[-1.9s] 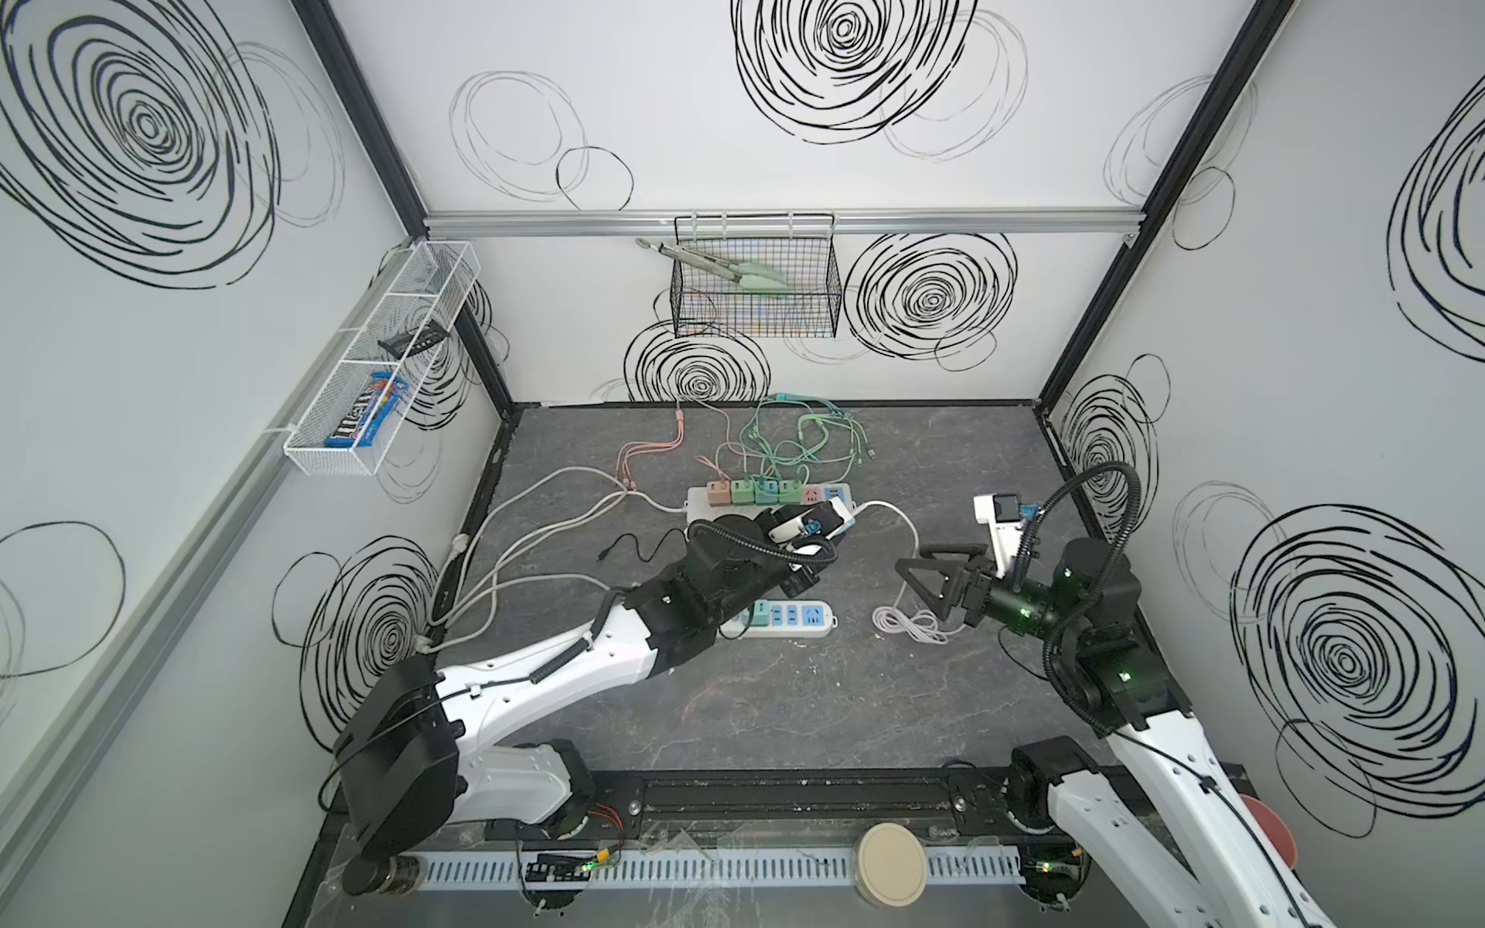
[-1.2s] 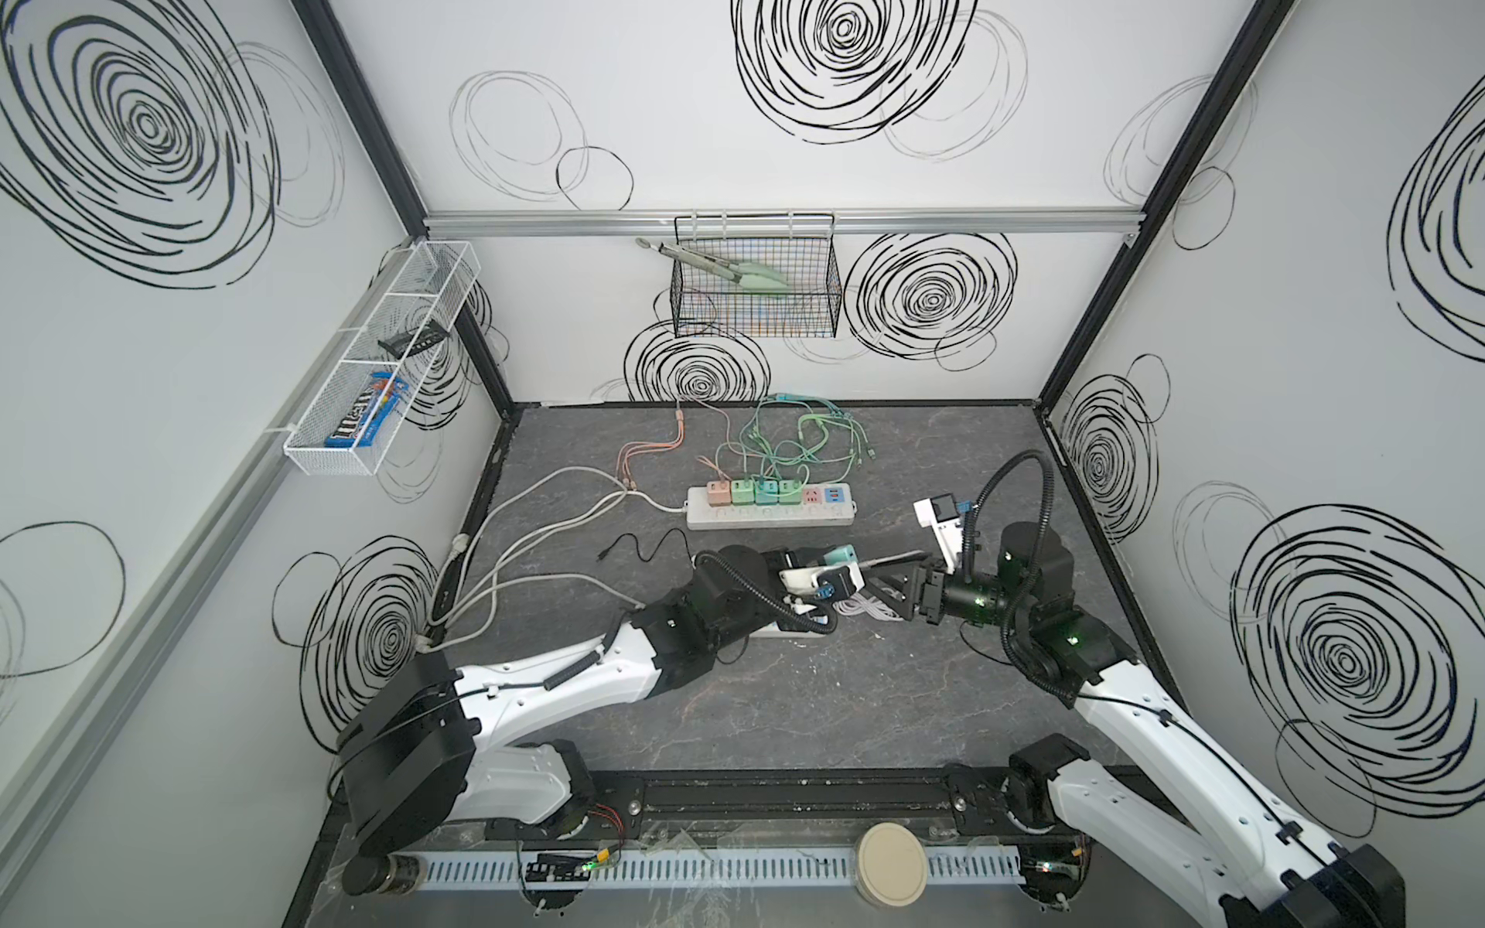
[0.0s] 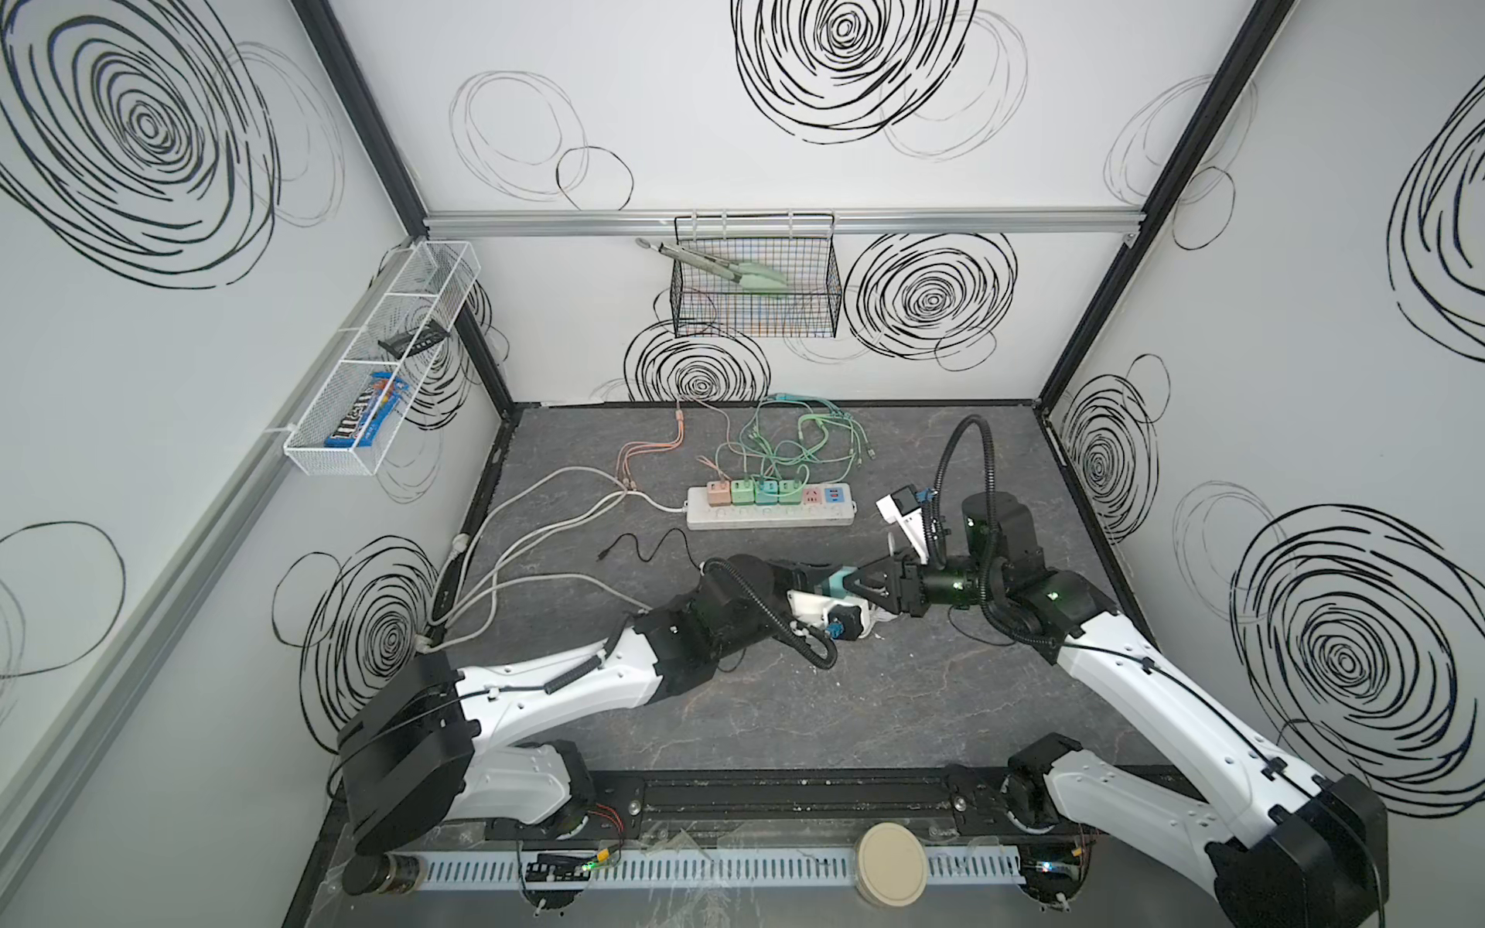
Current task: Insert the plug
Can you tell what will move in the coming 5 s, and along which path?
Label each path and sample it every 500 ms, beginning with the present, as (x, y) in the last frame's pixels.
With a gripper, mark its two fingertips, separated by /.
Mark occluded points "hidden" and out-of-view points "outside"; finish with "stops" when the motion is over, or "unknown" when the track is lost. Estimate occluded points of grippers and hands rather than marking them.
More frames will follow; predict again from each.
teal plug: (842, 580) (842, 582) (849, 571) (856, 559) (856, 557) (837, 585) (821, 606) stops
robot's left gripper: (840, 566)/(843, 594) (840, 568)/(844, 595) (816, 538)/(838, 603) (710, 511)/(767, 551) (634, 506)/(696, 515) (612, 511)/(676, 515) (588, 514)/(652, 514) stops
robot's right gripper: (843, 584)/(851, 578) (837, 591)/(842, 586) (840, 582)/(847, 576) (854, 557)/(863, 548) (851, 568)/(859, 557) (828, 620)/(829, 604) (817, 622)/(816, 607) stops

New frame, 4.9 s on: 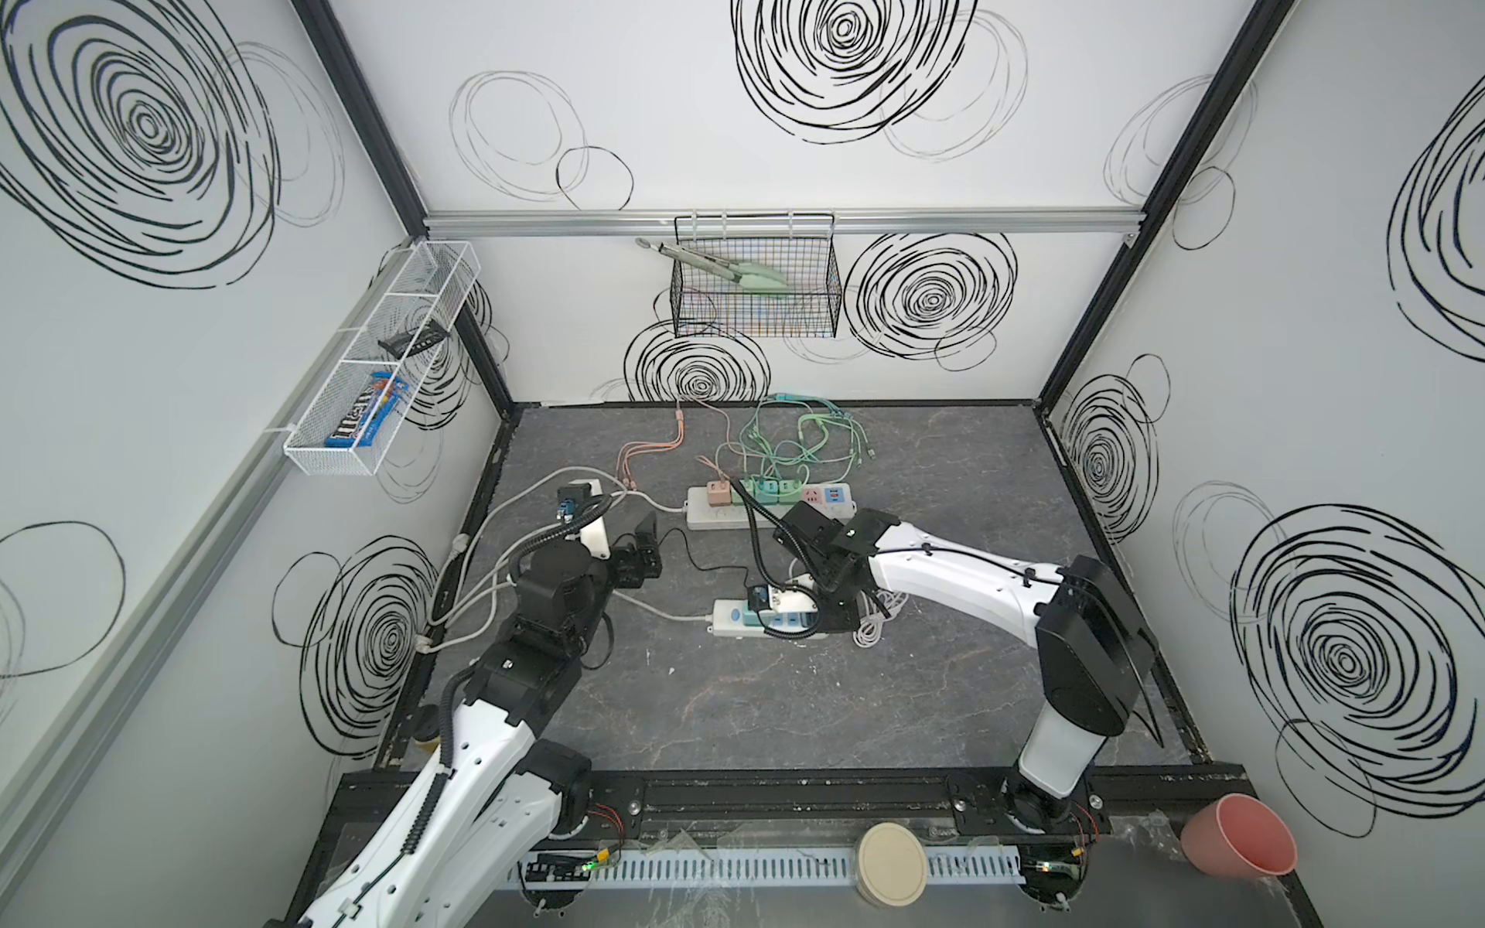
robot's right gripper: (818, 624)/(816, 609) (819, 618)/(817, 602) (821, 622)/(818, 606) (821, 624)/(818, 609) (818, 621)/(816, 607) (819, 620)/(817, 605) (817, 620)/(815, 606) (817, 622)/(815, 608) (813, 628)/(810, 603) (825, 658)/(825, 605) (840, 686)/(839, 629)

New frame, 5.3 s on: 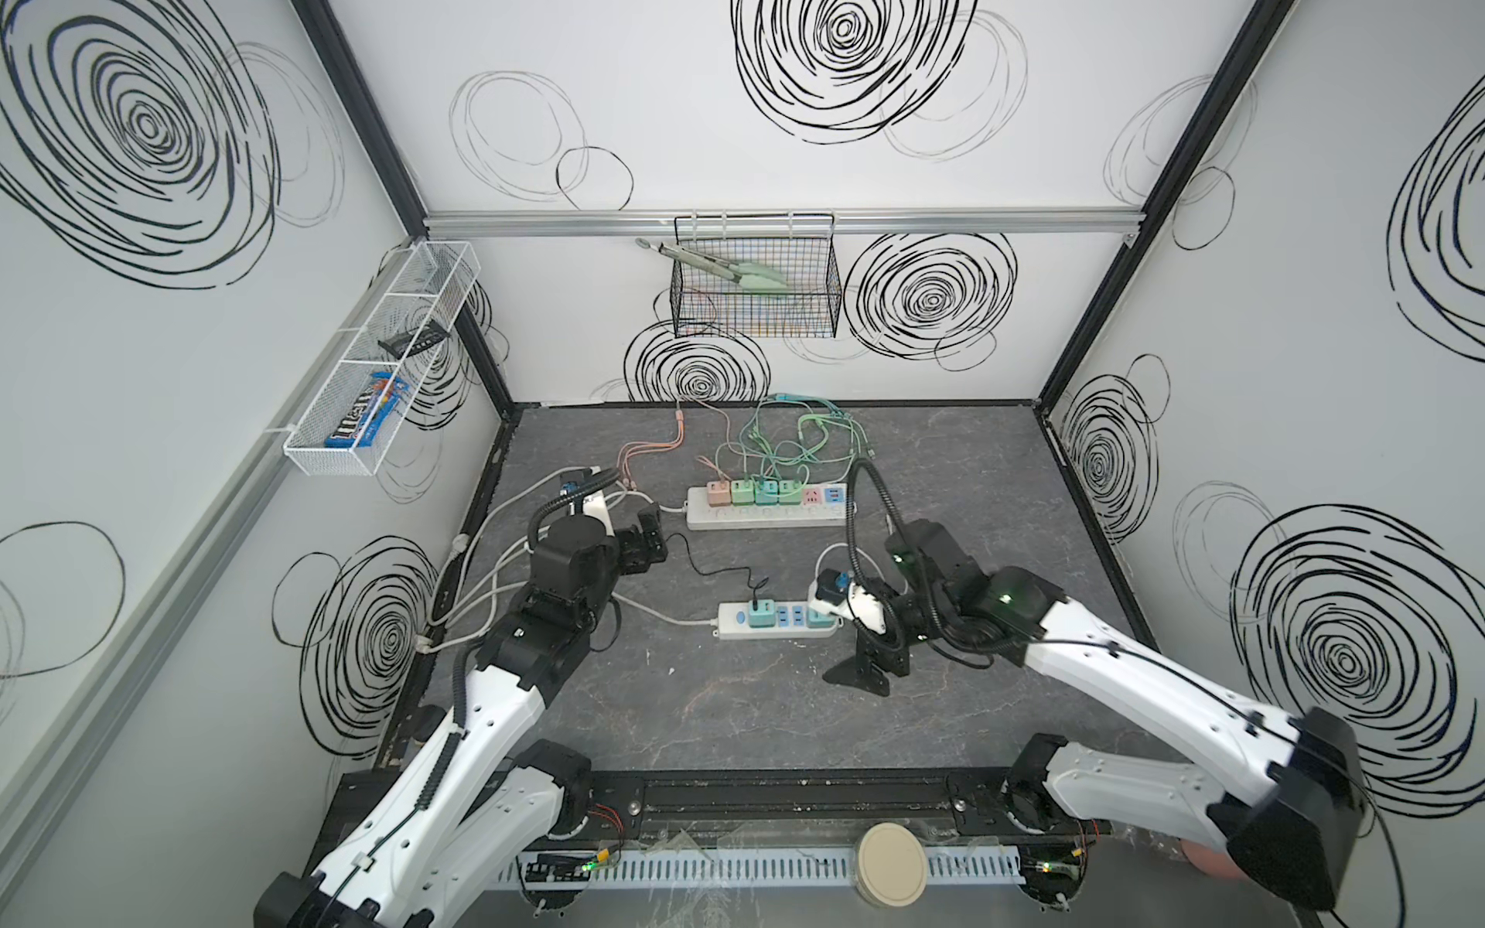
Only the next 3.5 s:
white bundled cable: (870, 596) (872, 596) (883, 592) (894, 589) (912, 582) (935, 574) stops
robot's left gripper: (596, 515)/(655, 506) (622, 527)/(678, 518) (618, 533)/(676, 522) (626, 536)/(685, 525) (604, 530)/(663, 511) (522, 534)/(575, 501) (550, 534)/(606, 520) (567, 533)/(623, 527)
robot's right gripper: (825, 675)/(830, 613) (929, 527)/(966, 538) (900, 596)/(923, 611) (896, 602)/(902, 605) (999, 537)/(1008, 547) (1033, 510)/(1071, 551) (994, 530)/(1047, 554) (962, 527)/(1016, 535)

